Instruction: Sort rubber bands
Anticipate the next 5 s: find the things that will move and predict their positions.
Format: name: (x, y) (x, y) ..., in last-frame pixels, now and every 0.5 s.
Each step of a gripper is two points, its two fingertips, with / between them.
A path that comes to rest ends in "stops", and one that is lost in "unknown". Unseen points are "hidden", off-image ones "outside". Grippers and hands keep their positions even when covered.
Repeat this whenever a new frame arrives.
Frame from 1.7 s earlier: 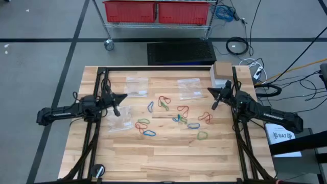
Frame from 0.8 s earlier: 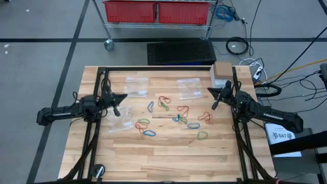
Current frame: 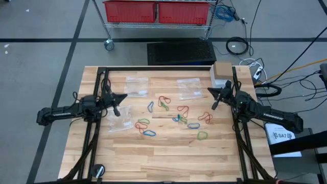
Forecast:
clear plastic zip bag: (136, 87) (136, 87) (136, 87) (136, 87) (136, 87) (136, 86) (144, 88) (152, 93) (159, 101) (160, 101) (162, 101)
robot's left gripper: (128, 96)/(128, 96) (128, 94)/(128, 95) (134, 98)/(134, 99) (136, 98)/(137, 99) (136, 95)/(136, 98) (137, 97)/(137, 98) (144, 95)/(144, 95) (150, 100)/(150, 100) (154, 104)/(154, 104) (155, 103)/(155, 103) (159, 100)/(159, 100)
robot's right gripper: (207, 88)/(207, 88) (207, 88)/(207, 88) (207, 88)/(207, 88) (207, 88)/(207, 88) (207, 88)/(207, 88) (207, 88)/(207, 88) (207, 88)/(207, 88) (207, 88)/(207, 88) (208, 86)/(208, 86) (206, 89)/(206, 89) (191, 91)/(191, 91)

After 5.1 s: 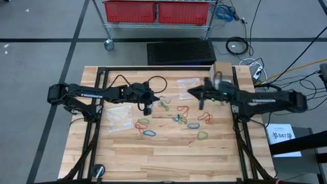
clear plastic zip bag: (163, 101) (163, 101) (162, 101) (162, 101) (161, 96) (160, 91) (159, 87) stops
robot's left gripper: (159, 99)/(159, 99) (158, 99)/(158, 99) (159, 99)/(159, 99) (159, 98)/(159, 99) (154, 85)/(155, 89) (149, 81)/(149, 86) (147, 84)/(147, 88) (147, 84)/(147, 88) (147, 82)/(147, 87) (150, 83)/(150, 88) (150, 83)/(150, 87)
robot's right gripper: (185, 92)/(185, 91) (169, 97)/(170, 92) (164, 100)/(164, 98) (165, 99)/(165, 99) (167, 96)/(167, 96) (172, 88)/(172, 88) (171, 84)/(171, 84) stops

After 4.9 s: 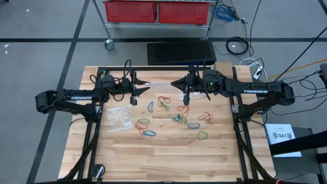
clear plastic zip bag: (158, 85) (158, 89) (159, 92) (159, 96) stops
robot's left gripper: (150, 83)/(150, 87) (150, 85)/(150, 85) (151, 90)/(151, 90) (151, 95)/(151, 95) stops
robot's right gripper: (171, 83)/(171, 83) (171, 84)/(171, 84) (171, 82)/(172, 80) (156, 91)/(157, 88) (150, 95)/(151, 90) (150, 95)/(150, 93) (149, 96)/(150, 91) (150, 94)/(150, 93) (160, 95)/(160, 95) (169, 98)/(169, 98) (174, 100)/(174, 99)

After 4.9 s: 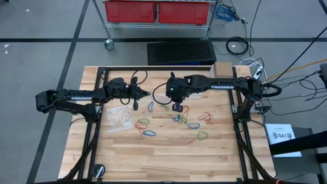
robot's right gripper: (173, 100)/(173, 99) (174, 97)/(174, 93) (160, 94)/(160, 94) (160, 95)/(160, 95) (160, 92)/(160, 92) (160, 90)/(160, 90) (159, 97)/(159, 97) (158, 97)/(158, 97) (157, 99)/(157, 95) (154, 96)/(154, 96) (154, 95)/(154, 95)

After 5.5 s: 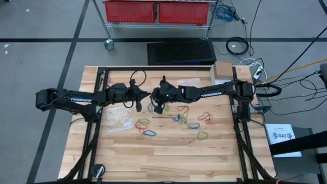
green rubber band: (166, 106) (166, 105) (166, 105) (166, 105) (166, 105) (166, 105) (166, 105) hidden hidden hidden (159, 93)
robot's right gripper: (150, 96)/(151, 96) (152, 95)/(153, 91) (151, 94)/(152, 94) (149, 97)/(151, 91) (154, 97)/(156, 91) (164, 97)/(166, 90) (166, 114)/(168, 108) (163, 110)/(167, 106) (167, 107)/(167, 107) (162, 108)/(162, 108) (162, 92)/(162, 92)

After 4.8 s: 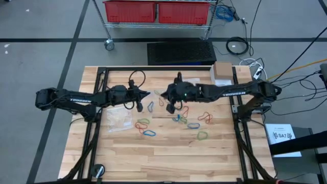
clear plastic zip bag: (158, 96) (159, 96) (159, 97) (160, 100) stops
green rubber band: (158, 94) (160, 91) (160, 94) (162, 97) (162, 99) (160, 100) (159, 100) (159, 101) stops
robot's left gripper: (150, 93)/(150, 93) (151, 94)/(151, 94) (151, 94)/(151, 94) (152, 98)/(152, 98) stops
robot's right gripper: (161, 94)/(161, 94) (162, 93)/(162, 93) (163, 95)/(163, 95) (165, 98)/(165, 98) (164, 98)/(164, 98) (162, 101)/(162, 101) (161, 100)/(161, 100) (158, 102)/(158, 99) (163, 100)/(163, 96) (186, 119)/(186, 113) (183, 127)/(185, 120)

